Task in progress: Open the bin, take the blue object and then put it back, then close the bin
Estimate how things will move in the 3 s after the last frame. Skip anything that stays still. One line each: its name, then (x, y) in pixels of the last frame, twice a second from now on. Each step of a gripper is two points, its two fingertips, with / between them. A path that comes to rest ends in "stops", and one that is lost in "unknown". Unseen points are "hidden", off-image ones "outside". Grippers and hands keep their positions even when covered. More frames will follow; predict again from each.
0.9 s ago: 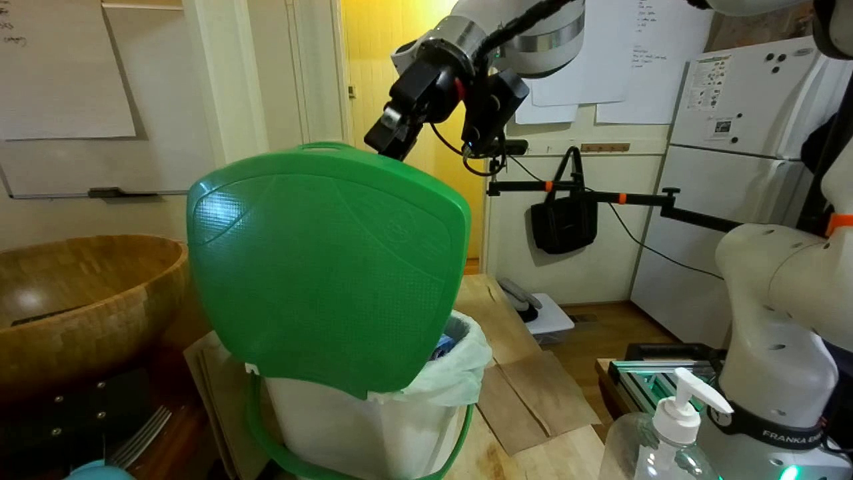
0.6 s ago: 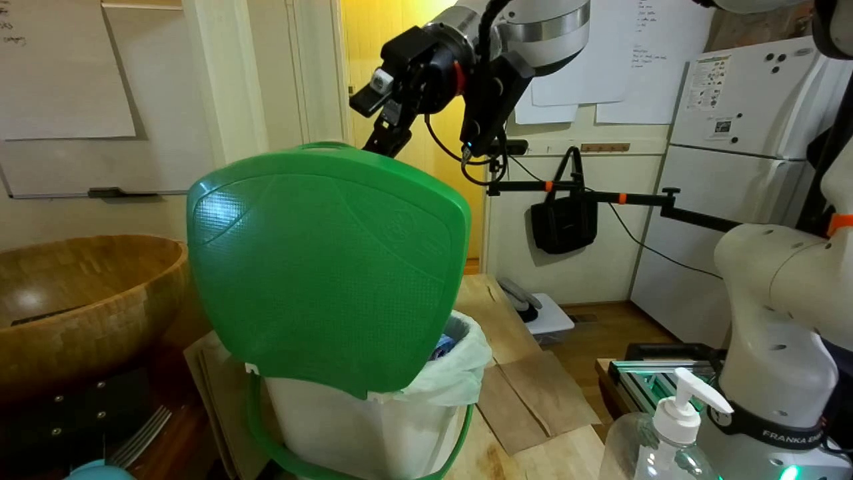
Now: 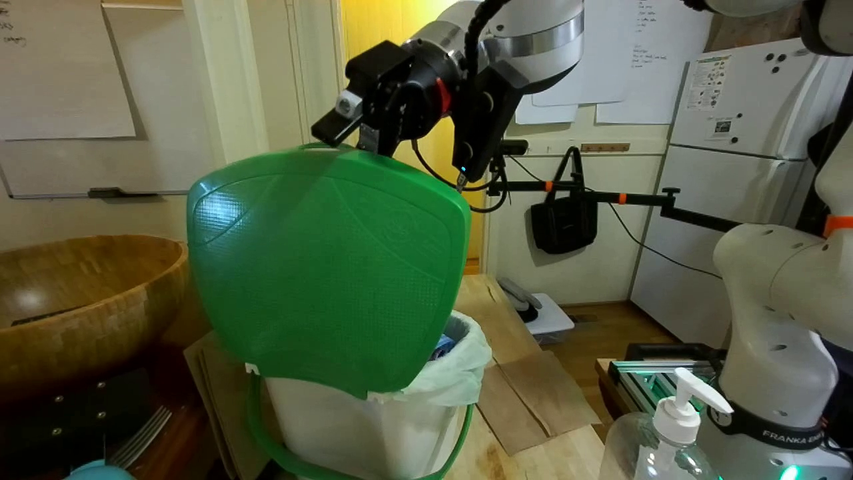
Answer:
green bin lid: (328, 269) (314, 277) (327, 275) (349, 295) (357, 310) (358, 323) (360, 336)
gripper: (330, 212)/(324, 147) (310, 235)/(285, 192) (327, 220)/(300, 191) (368, 230)/(341, 216) (408, 234)/(385, 229) (440, 230)/(420, 228) (448, 224)/(431, 220)

